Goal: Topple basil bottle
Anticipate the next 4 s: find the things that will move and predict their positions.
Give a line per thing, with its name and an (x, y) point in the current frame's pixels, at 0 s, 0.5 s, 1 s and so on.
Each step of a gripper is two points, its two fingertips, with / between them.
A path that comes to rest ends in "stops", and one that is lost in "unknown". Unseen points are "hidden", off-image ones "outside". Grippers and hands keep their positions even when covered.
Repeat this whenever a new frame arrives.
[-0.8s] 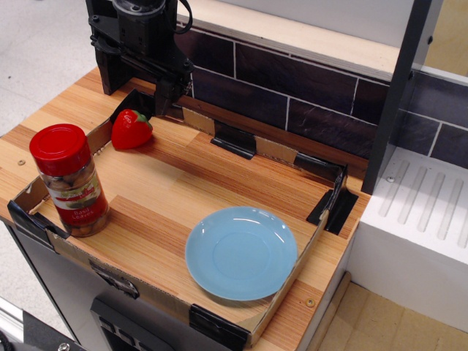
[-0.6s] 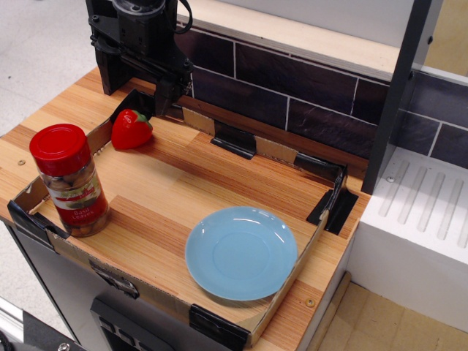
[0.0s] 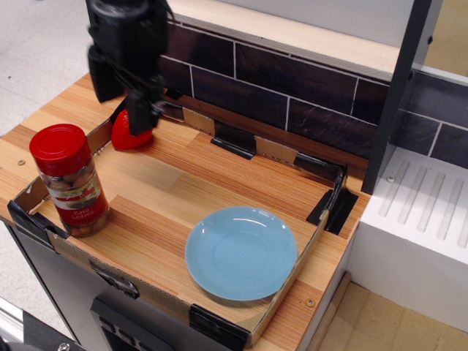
basil bottle with red cap: (72, 181) (71, 181) (71, 182) (70, 183) (75, 181) (86, 175) (94, 179) (104, 183) (114, 186)
black robot gripper: (109, 98)/(141, 132) (77, 111)/(102, 152) (60, 127)/(84, 167) (51, 136)/(74, 175) (59, 133)/(82, 173) (87, 126)/(113, 168) (116, 131)/(146, 170) (127, 137)/(160, 173) (138, 143)/(173, 176)

